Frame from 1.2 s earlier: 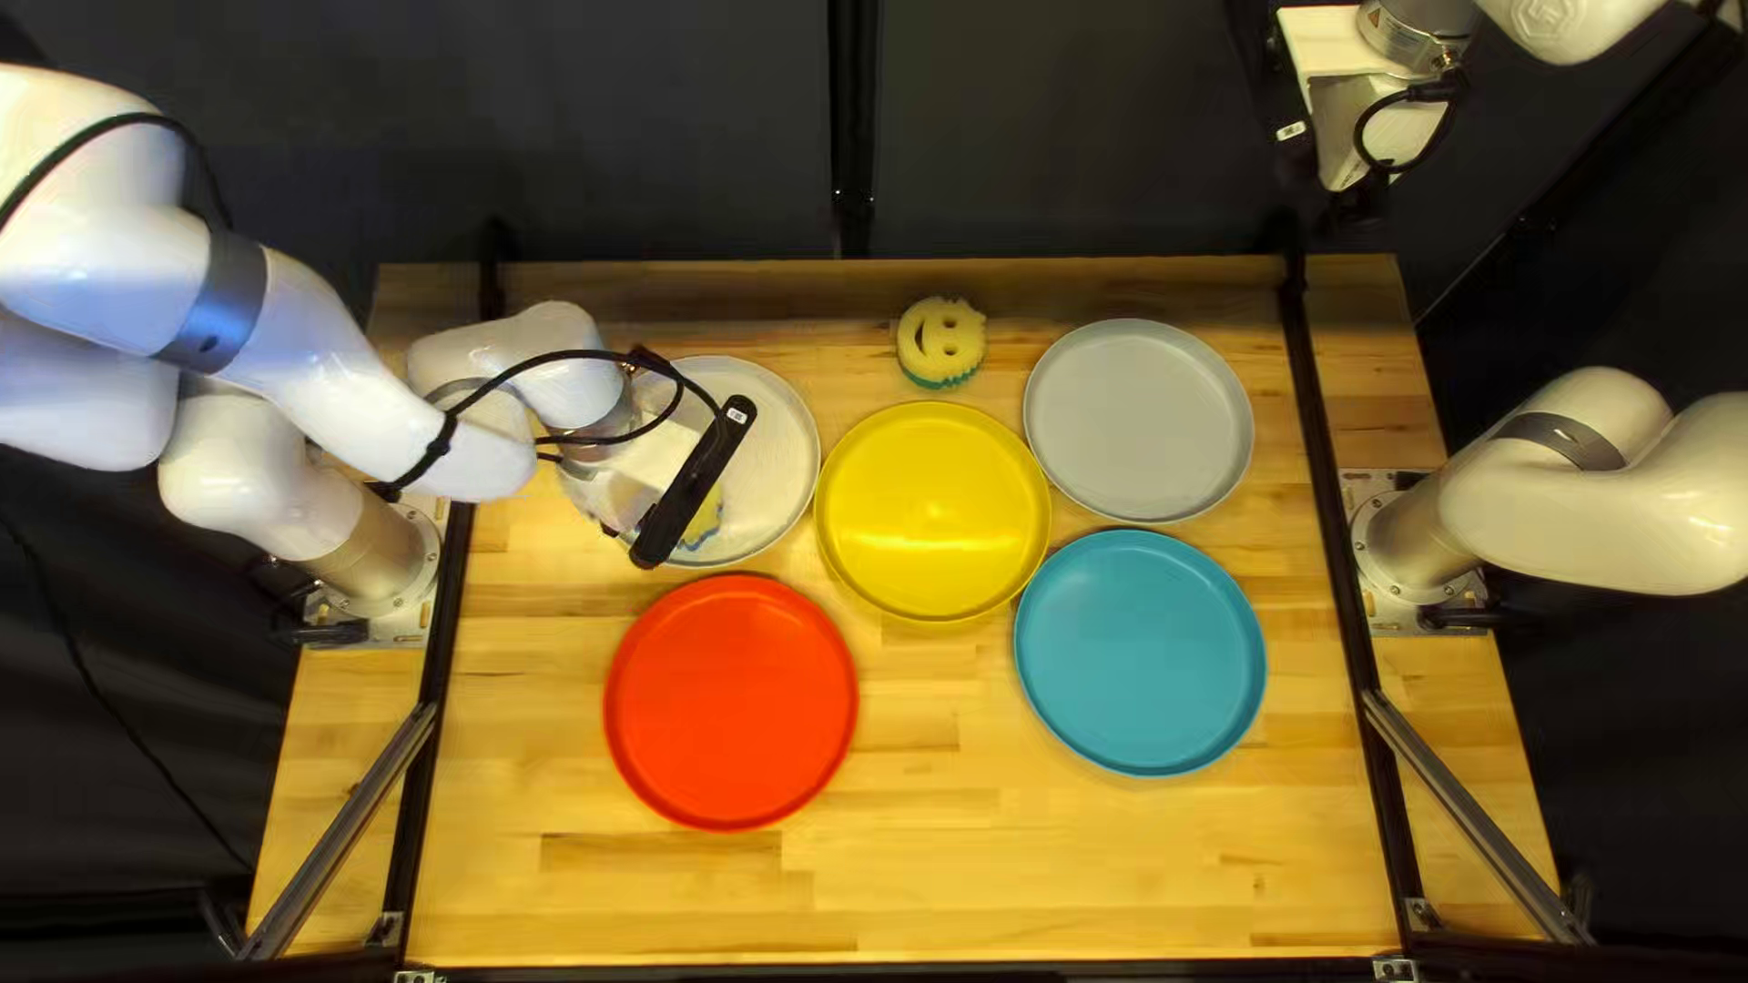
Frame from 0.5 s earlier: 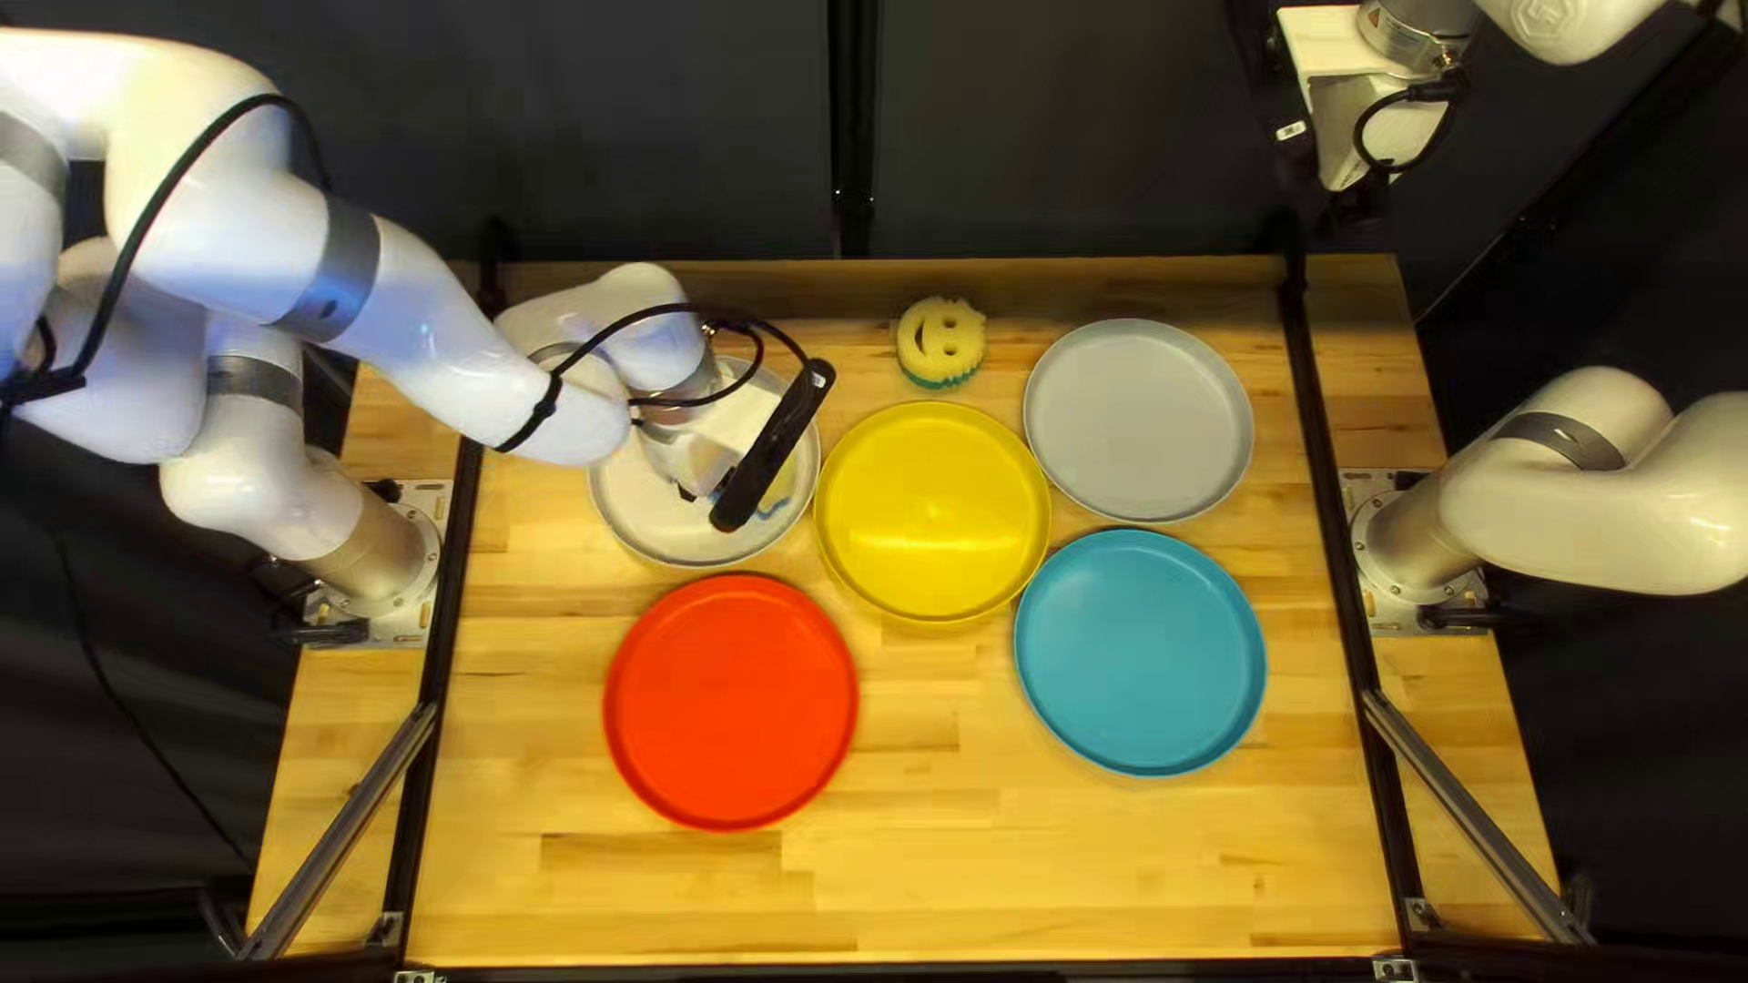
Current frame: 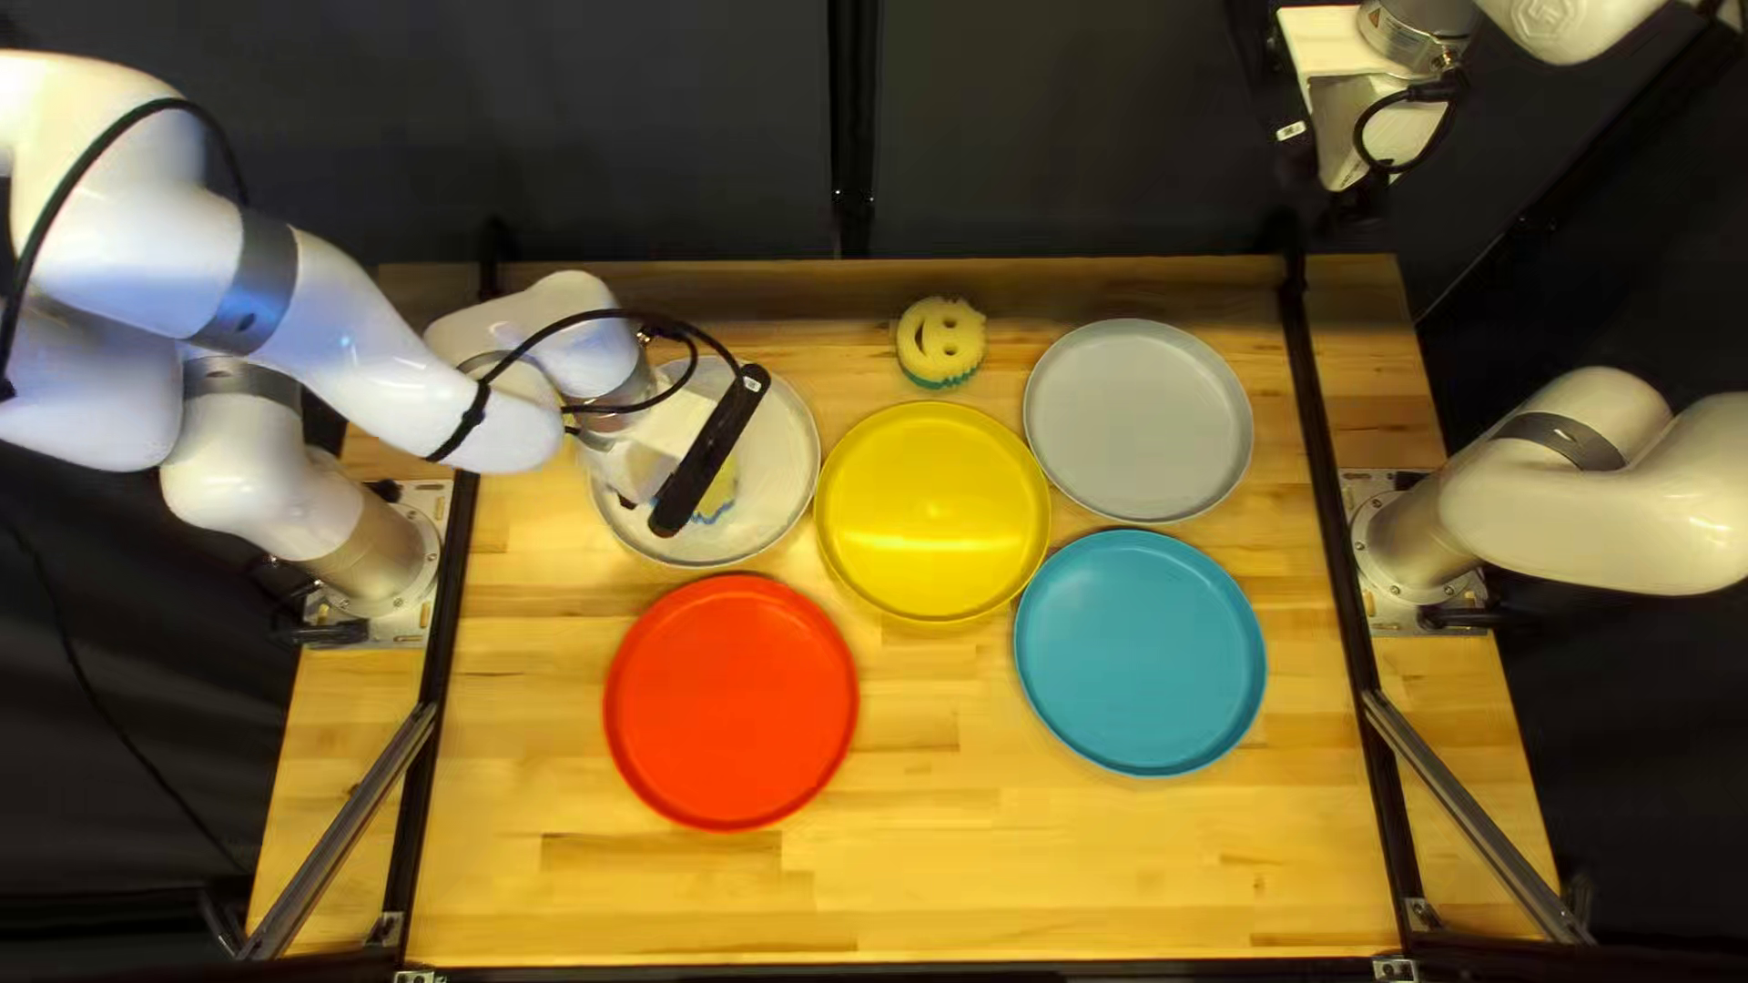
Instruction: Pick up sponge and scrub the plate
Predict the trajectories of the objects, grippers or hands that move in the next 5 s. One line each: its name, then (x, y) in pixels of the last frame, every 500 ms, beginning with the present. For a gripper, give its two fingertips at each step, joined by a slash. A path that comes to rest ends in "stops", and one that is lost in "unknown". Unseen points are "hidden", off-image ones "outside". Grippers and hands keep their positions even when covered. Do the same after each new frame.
yellow smiley sponge: (696, 481) (720, 474) (740, 464) (711, 455) (704, 440) (709, 425) (692, 436) (742, 478) (822, 560) (867, 628) (912, 696)
robot's left gripper: (666, 493)/(666, 493) (680, 490)/(680, 490) (737, 476)/(737, 476) (665, 466)/(665, 466) (676, 446)/(676, 446) (687, 431)/(687, 431) (656, 444)/(656, 444) (707, 479)/(707, 479) (806, 574)/(806, 574) (888, 694)/(888, 694) (939, 700)/(860, 756)

